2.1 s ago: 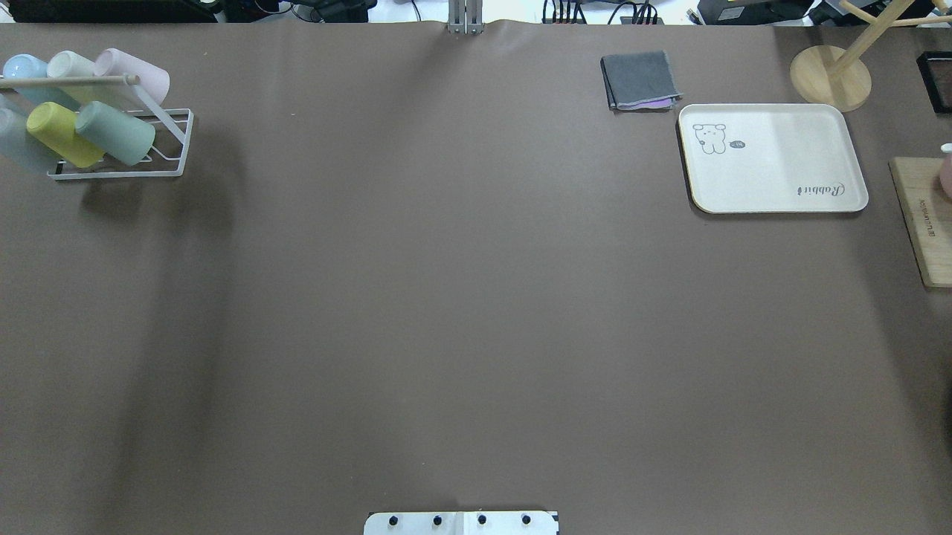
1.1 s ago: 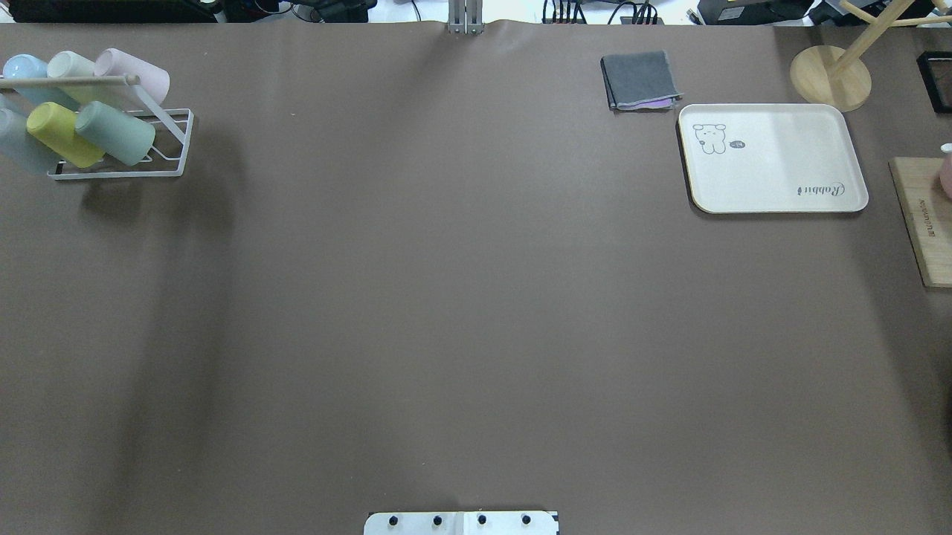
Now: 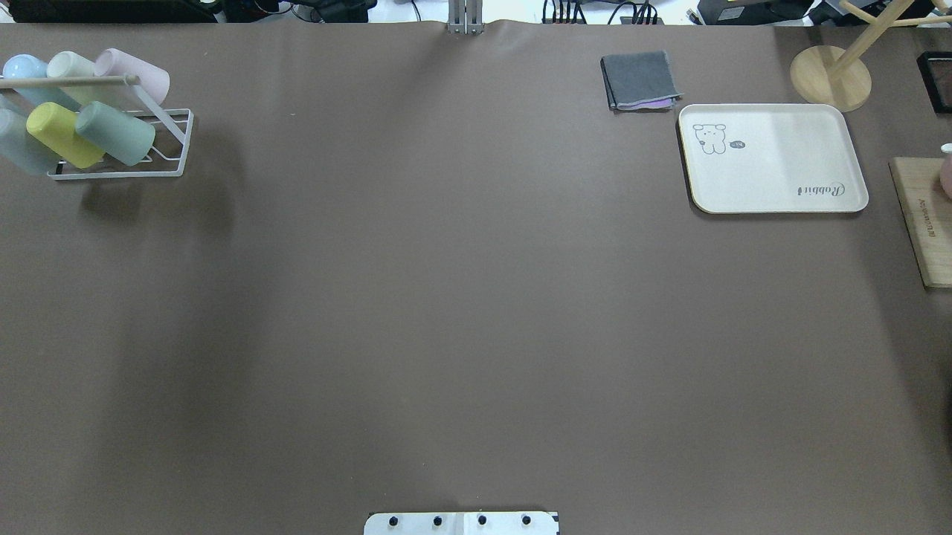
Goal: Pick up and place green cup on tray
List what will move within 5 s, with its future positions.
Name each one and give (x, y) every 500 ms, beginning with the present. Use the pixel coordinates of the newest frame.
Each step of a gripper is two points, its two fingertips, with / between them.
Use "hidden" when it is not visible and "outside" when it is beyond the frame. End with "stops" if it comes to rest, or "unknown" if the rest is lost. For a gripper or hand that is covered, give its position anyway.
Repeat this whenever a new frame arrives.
robot's left gripper: outside outside (49, 74)/(106, 111) (117, 59)/(151, 125) (177, 94)/(171, 160) (179, 168)/(149, 218) (143, 191)/(107, 233) (156, 205)/(118, 239) (161, 189)/(121, 217) (144, 171)/(104, 201) (137, 151)/(98, 182)
robot's right gripper: outside outside (934, 181)/outside (891, 179)/(937, 170) (867, 183)/(912, 173) (856, 176)/(900, 166) (849, 180)/(893, 170) (848, 183)/(891, 173) (847, 185)/(891, 175) (843, 190)/(885, 179) (836, 184)/(876, 173)

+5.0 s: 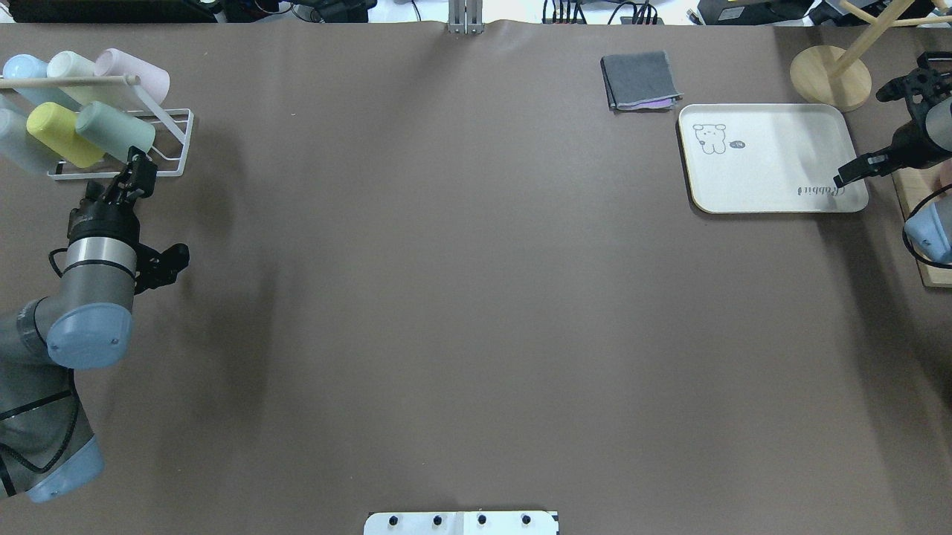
white rabbit tray: (772, 158) (772, 158) (772, 158) (772, 158) (774, 168) (771, 166) (760, 146) (730, 116) (654, 126) (557, 152) (485, 187)
robot's left gripper: (137, 151)/(98, 181) (149, 140)/(112, 170) (149, 134)/(113, 164) (156, 122)/(121, 153) (153, 118)/(118, 149) (148, 123)/(114, 154) (150, 124)/(116, 154) (154, 123)/(120, 154) stops
robot's right gripper: (836, 184)/(876, 173) (843, 193)/(884, 183) (846, 190)/(871, 184) (852, 190)/(866, 186) (860, 188)/(865, 186) (866, 175)/(868, 174) (864, 145)/(866, 145) (839, 114)/(841, 114) (765, 124)/(767, 125) (651, 165)/(654, 166) (575, 204)/(577, 204)

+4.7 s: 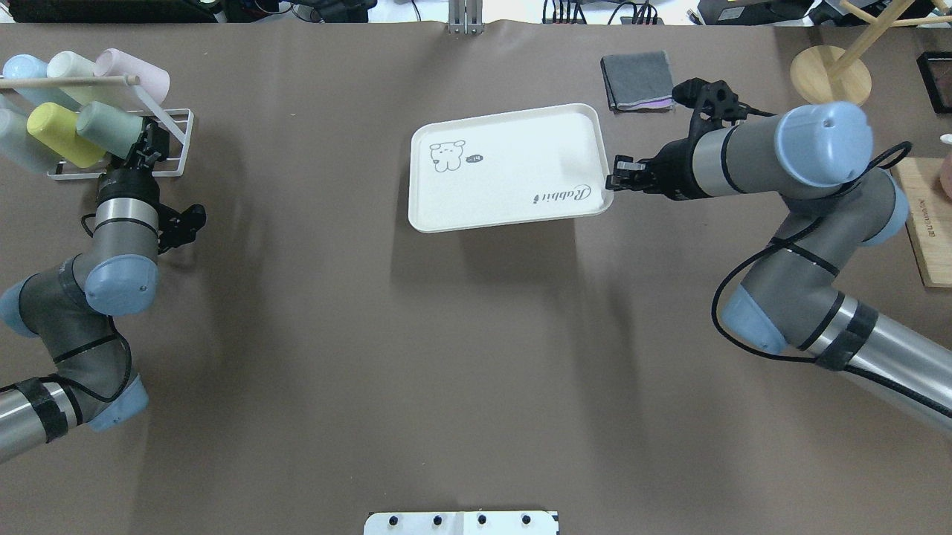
green cup: (115, 129) (115, 129) (115, 127) (112, 121) (104, 112) (93, 104) (71, 98) (80, 96) (111, 94) (205, 93) (299, 120)
white rabbit tray: (510, 168) (471, 199) (465, 208) (464, 218) stops
robot's left gripper: (149, 120)/(120, 148) (149, 119)/(120, 145) (152, 113)/(120, 138) (147, 104)/(114, 127) (139, 94)/(105, 117) (133, 84)/(98, 106) (113, 82)/(77, 105) (103, 67)/(71, 93) (148, 70)/(131, 103) (239, 63)/(235, 104) (344, 94)/(343, 138)
robot's right gripper: (608, 184)/(610, 185) (561, 215)/(563, 215) (556, 227)/(559, 228) (555, 232)/(560, 233) (564, 213)/(604, 222) (658, 194)/(711, 192) (786, 209)/(847, 193) outside outside outside outside

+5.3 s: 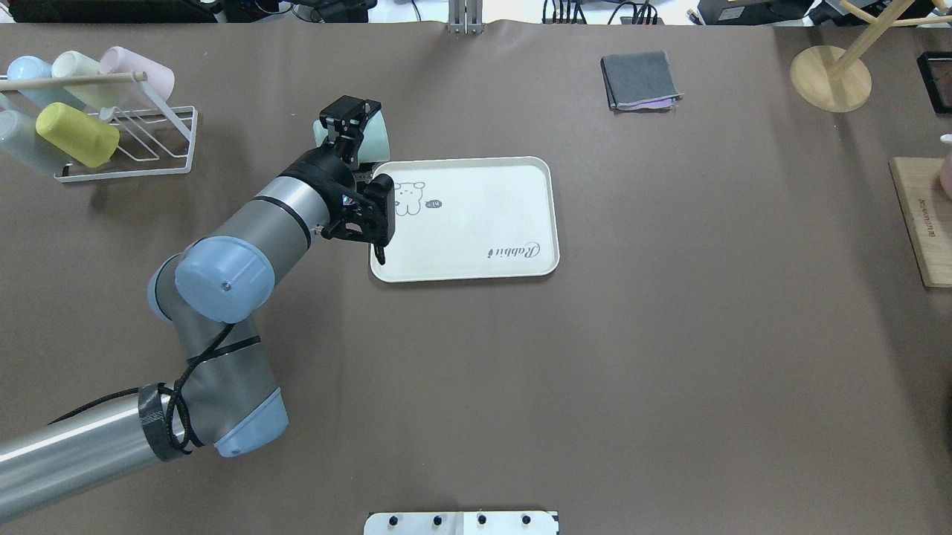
green cup: (353, 135) (380, 159) (409, 170) (432, 178) (425, 191) (434, 192) (440, 191) (436, 194) (427, 198) stops
robot's left gripper: (374, 107)/(376, 152) (395, 134)/(405, 177) (419, 144)/(435, 187) (438, 154)/(458, 194) (419, 168)/(448, 198) (426, 165)/(462, 189) (427, 163)/(465, 188) (423, 166)/(461, 190) (415, 171)/(451, 196) (408, 175)/(446, 200) (405, 180)/(443, 205)

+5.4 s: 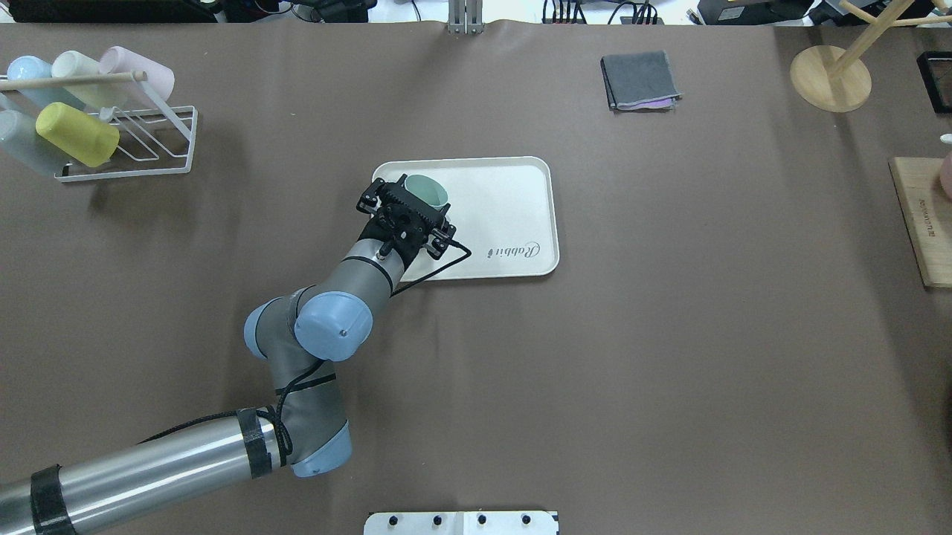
green cup: (422, 204) (437, 205) (451, 206) (462, 209) stops
robot's left gripper: (406, 180)/(444, 205) (418, 175)/(457, 201) (437, 180)/(476, 205) (446, 186)/(486, 211) (450, 194)/(490, 219) (451, 195)/(493, 221) (451, 193)/(497, 220) (454, 153)/(503, 185) (361, 66)/(414, 99) outside/(250, 26) outside

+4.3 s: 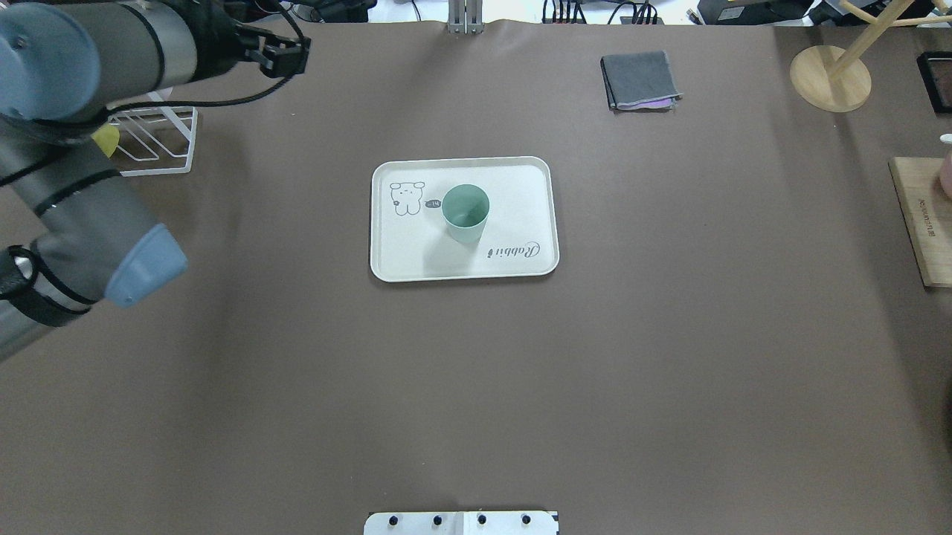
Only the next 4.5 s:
robot's left gripper: (251, 16)/(311, 49) outside outside outside outside outside outside outside outside outside

